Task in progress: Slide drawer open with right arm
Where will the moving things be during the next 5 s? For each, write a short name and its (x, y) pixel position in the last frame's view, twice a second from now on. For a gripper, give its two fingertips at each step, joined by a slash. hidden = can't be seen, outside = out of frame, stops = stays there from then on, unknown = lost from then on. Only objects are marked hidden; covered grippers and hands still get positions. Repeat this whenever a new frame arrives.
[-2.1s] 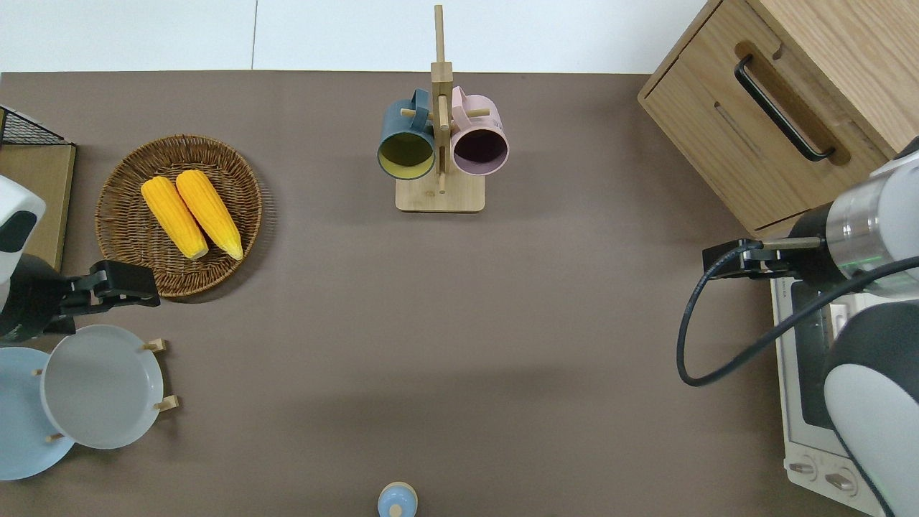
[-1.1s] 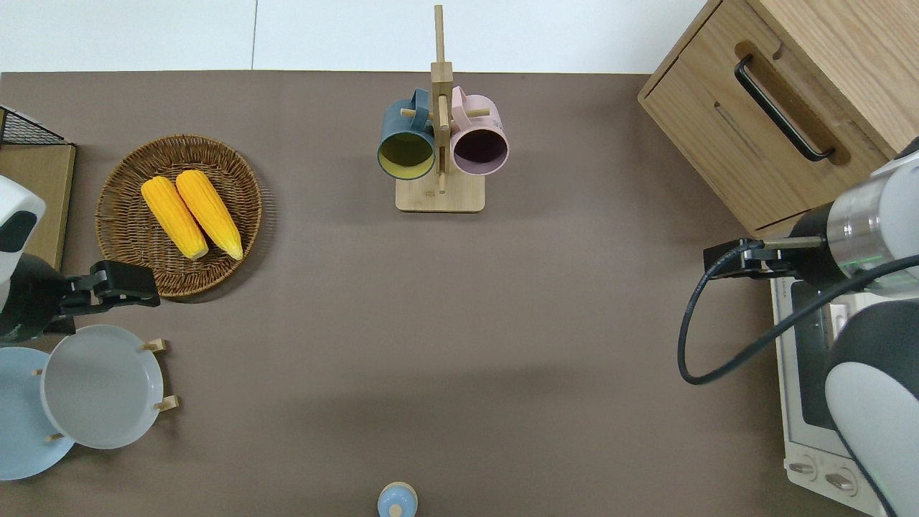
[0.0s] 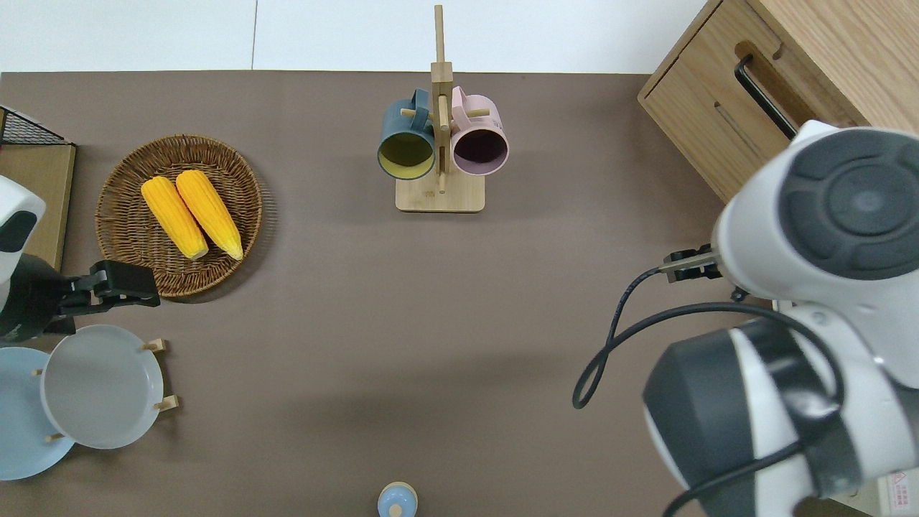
wooden drawer with black handle: (859, 55) (859, 55) (859, 55) (859, 55) (859, 55) (859, 55) (859, 55) (857, 56) (846, 64) (815, 87) (784, 110)
right gripper: outside outside (738, 169)/(725, 172) (749, 138)/(737, 144) (760, 106)/(750, 115) (766, 100)/(756, 108) (779, 89)/(769, 99) (779, 89)/(771, 98) (765, 102)/(758, 109) (731, 127)/(724, 134) (697, 153)/(689, 159)

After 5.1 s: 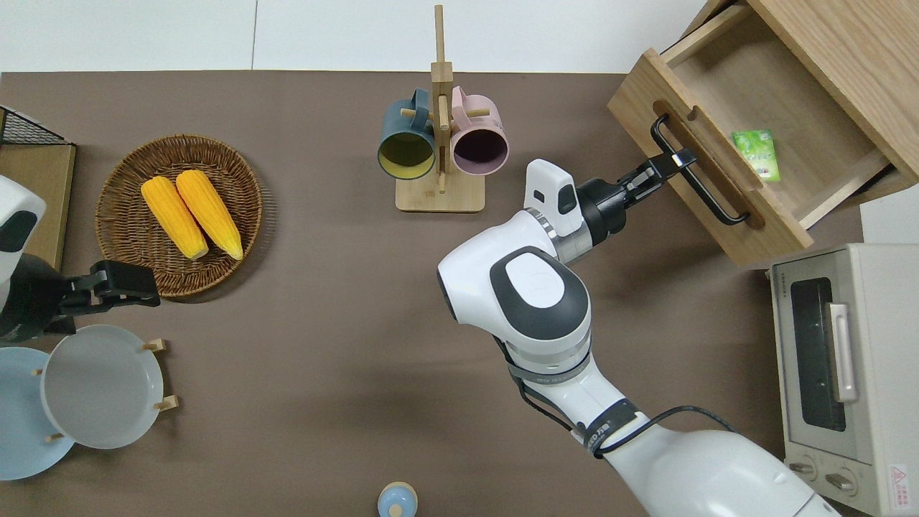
wooden drawer with black handle: (780, 113) (737, 148) (720, 163) (715, 168) stops
small green packet: (755, 157) (712, 189) (696, 205) (692, 210) stops
right gripper: (692, 157)/(685, 162) (646, 192)/(639, 198) (628, 209)/(622, 215) (623, 217)/(617, 223) (623, 217)/(617, 223) (623, 219)/(615, 225) (611, 235)/(603, 240) (631, 247)/(623, 254) outside outside outside

